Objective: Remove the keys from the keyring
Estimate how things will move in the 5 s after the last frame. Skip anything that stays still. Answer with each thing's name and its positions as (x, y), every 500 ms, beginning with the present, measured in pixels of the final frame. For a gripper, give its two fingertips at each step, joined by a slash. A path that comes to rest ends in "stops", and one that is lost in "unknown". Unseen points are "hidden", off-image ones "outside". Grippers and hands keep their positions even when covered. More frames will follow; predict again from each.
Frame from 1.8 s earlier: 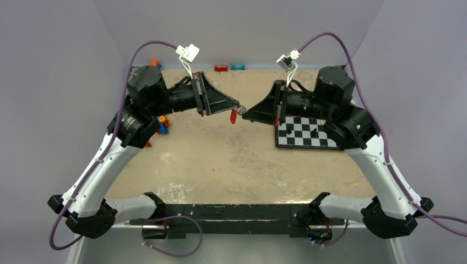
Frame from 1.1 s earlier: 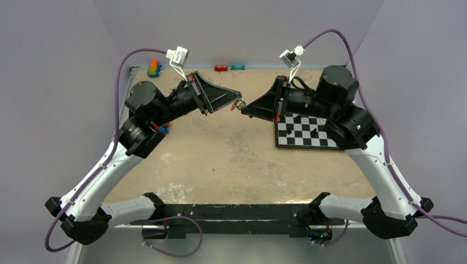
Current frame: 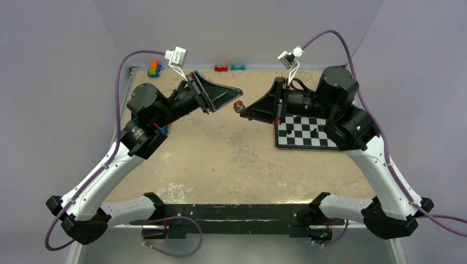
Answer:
red key tag: (238, 106) (237, 109) (236, 111) (238, 117) (239, 126) (235, 124) stops
metal keyring: (239, 108) (239, 109) (239, 112) (240, 117) (242, 126) (239, 124) stops
robot's left gripper: (240, 90)/(242, 91) (238, 92)/(242, 93) (230, 90)/(234, 93) (226, 97)/(228, 107) (231, 111)/(230, 119) (237, 112)/(237, 118) (239, 113)/(238, 118) (241, 113)/(241, 117) (242, 113)/(242, 116) (241, 115)/(241, 115) (236, 112)/(236, 112)
robot's right gripper: (241, 112)/(241, 112) (241, 113)/(241, 113) (241, 115)/(241, 115) (243, 121)/(243, 121) (246, 130)/(246, 130) (242, 128)/(242, 128) (242, 127)/(242, 127) stops

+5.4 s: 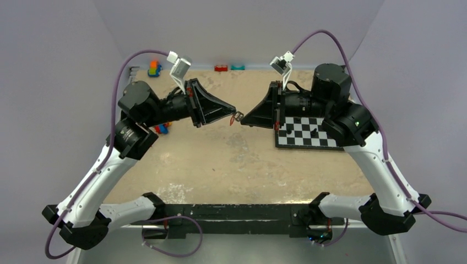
red key tag: (232, 120) (233, 118) (231, 113) (235, 111) (227, 119) (229, 136) (229, 152) (230, 160) (229, 162) stops
metal keyring: (239, 116) (239, 115) (238, 116) (240, 116) (246, 114) (241, 126) (238, 140) (235, 154) (235, 158) stops
robot's left gripper: (235, 108)/(235, 108) (234, 106)/(234, 106) (233, 101)/(233, 101) (233, 101)/(233, 101) (224, 108)/(224, 108) (226, 125)/(226, 125) (228, 146)/(228, 146) (227, 156)/(227, 156) (229, 156)/(229, 156) (227, 155)/(227, 155) (218, 154)/(231, 151)
robot's right gripper: (241, 120)/(241, 120) (241, 119)/(241, 119) (241, 119)/(241, 119) (242, 120)/(242, 120) (250, 116)/(250, 116) (242, 123)/(242, 123) (238, 143)/(238, 143) (235, 157)/(235, 157) (235, 160)/(235, 160) (237, 159)/(240, 159) (242, 158)/(248, 158)

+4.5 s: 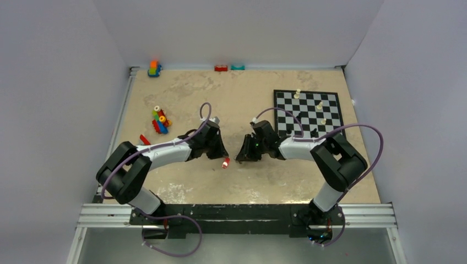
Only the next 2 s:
robot's left gripper: (226, 155)/(227, 155) (217, 154)/(231, 150) (209, 137)/(228, 136) (196, 131)/(215, 134) (182, 139)/(202, 144)
robot's right gripper: (237, 159)/(240, 159) (242, 156)/(249, 157) (244, 138)/(259, 137) (254, 130)/(268, 125) (266, 130)/(282, 129)

